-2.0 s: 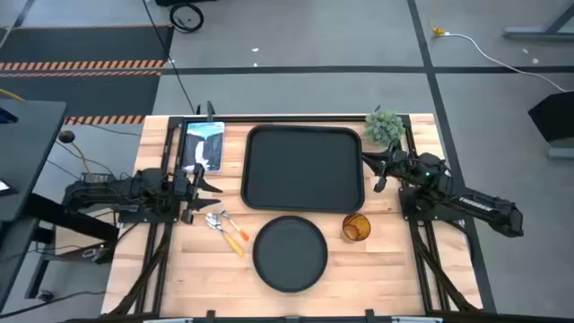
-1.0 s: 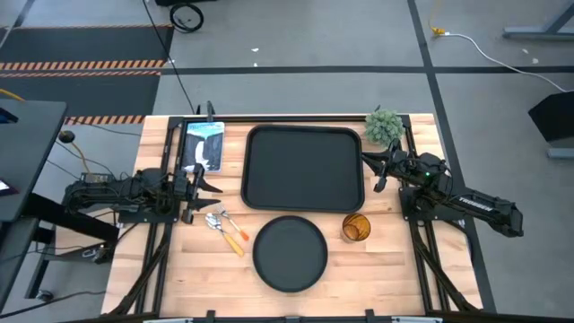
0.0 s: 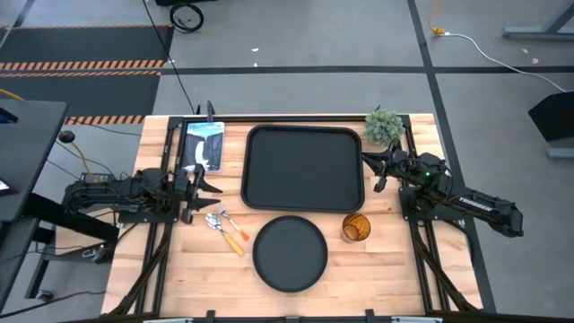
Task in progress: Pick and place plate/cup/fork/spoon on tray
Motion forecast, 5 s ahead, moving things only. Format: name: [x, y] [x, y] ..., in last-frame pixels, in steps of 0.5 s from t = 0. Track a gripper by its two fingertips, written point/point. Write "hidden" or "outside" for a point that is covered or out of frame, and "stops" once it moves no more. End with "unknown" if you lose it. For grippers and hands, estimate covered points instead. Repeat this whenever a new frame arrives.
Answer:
robot's right gripper: [361, 156]/[361, 153] [361, 154]/[362, 152] [360, 160]/[360, 159] [363, 163]/[363, 162] [364, 173]/[363, 171] [362, 178]/[361, 176] [354, 190]/[354, 187] [352, 212]/[351, 204] [353, 218]/[352, 209] [354, 218]/[353, 212] [355, 217]/[354, 216]

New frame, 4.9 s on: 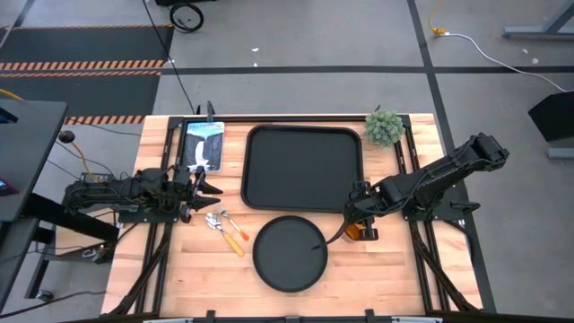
amber glass cup: [355, 228] [355, 228] [355, 227] [355, 224] [353, 217] [353, 213] [353, 213] [354, 213] [355, 207] [345, 182] [338, 147]
robot's right gripper: [355, 217]/[354, 215] [352, 216]/[352, 216] [354, 214]/[354, 214] [354, 213]/[354, 213] [352, 203]/[352, 203] [352, 201]/[352, 201] [352, 201]/[352, 201] [353, 201]/[353, 201] [354, 196]/[354, 196] [346, 172]/[346, 172] [340, 134]/[340, 134]

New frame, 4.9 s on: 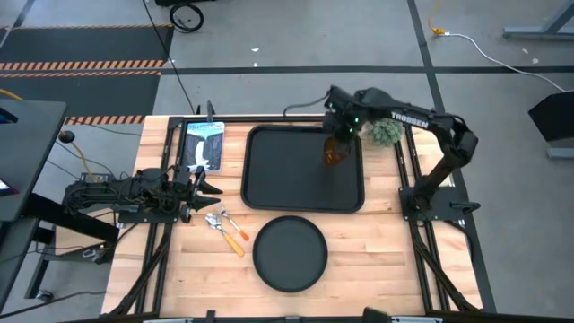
amber glass cup: [336, 150] [343, 134] [341, 130] [344, 132] [347, 135] stops
robot's right gripper: [337, 141]/[337, 141] [346, 125]/[347, 125] [344, 121]/[344, 121] [343, 117]/[343, 117] [352, 126]/[352, 126] [355, 129]/[355, 129] [354, 129]/[355, 128] [354, 130]/[355, 128] [354, 130]/[357, 126] stops

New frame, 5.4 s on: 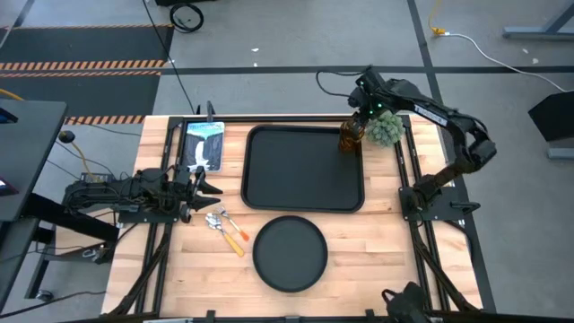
robot's left gripper: [222, 192]/[220, 200] [222, 192]/[220, 200] [222, 191]/[219, 198] [218, 183]/[215, 189] [223, 188]/[222, 194] [228, 195]/[226, 201] [234, 213]/[232, 219] [240, 223]/[238, 229] [244, 234]/[245, 240] [250, 240]/[250, 247] [251, 243]/[252, 249]
robot's right gripper: [354, 121]/[359, 116] [337, 127]/[340, 120] [309, 170]/[310, 161] [311, 206]/[313, 197] [319, 223]/[319, 214] [322, 227]/[322, 218] [323, 228]/[323, 219] [324, 230]/[324, 221] stops

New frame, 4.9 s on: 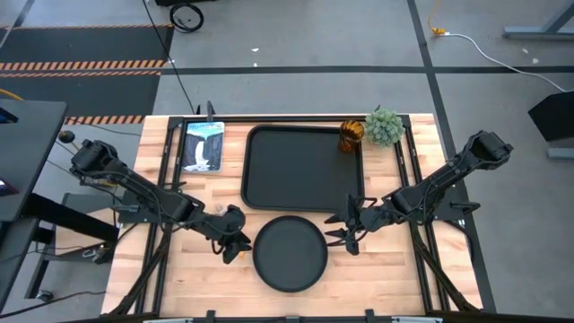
round black plate: [290, 254] [290, 254] [290, 254] [290, 254] [290, 254] [290, 254] [290, 254] [292, 252] [296, 249] [302, 222] [313, 185]
robot's left gripper: [251, 243]/[252, 249] [248, 246]/[250, 252] [248, 247]/[252, 252] [247, 255]/[252, 261] [247, 239]/[253, 244] [253, 234]/[259, 239] [256, 236]/[260, 240] [258, 235]/[259, 235] [268, 231]/[268, 231] [276, 193]/[276, 193] [286, 162]/[287, 163]
robot's right gripper: [325, 232]/[325, 223] [328, 231]/[327, 221] [332, 221]/[331, 211] [334, 227]/[333, 217] [333, 227]/[332, 217] [333, 228]/[332, 217] [333, 228]/[332, 217] [333, 228]/[332, 217] [336, 227]/[335, 217] [342, 217]/[342, 208] [340, 206]/[341, 197]

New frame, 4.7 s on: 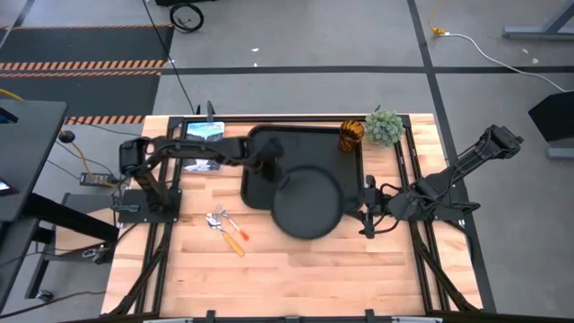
round black plate: [308, 202] [317, 174] stops
robot's left gripper: [282, 178]/[282, 178] [290, 159]/[291, 159] [296, 155]/[297, 155] [293, 154]/[297, 157] [290, 157]/[293, 161] [293, 156]/[295, 162] [275, 179]/[279, 185] [271, 219]/[275, 225] [250, 235]/[256, 238] [241, 230]/[245, 230] [243, 220]/[243, 220]
robot's right gripper: [341, 210]/[342, 201] [338, 204]/[340, 194] [338, 203]/[339, 193] [337, 203]/[339, 193] [337, 202]/[338, 193] [337, 202]/[339, 192] [338, 196]/[340, 186] [338, 200]/[340, 189] [336, 216]/[336, 205] [340, 222]/[338, 211] [347, 225]/[344, 214]

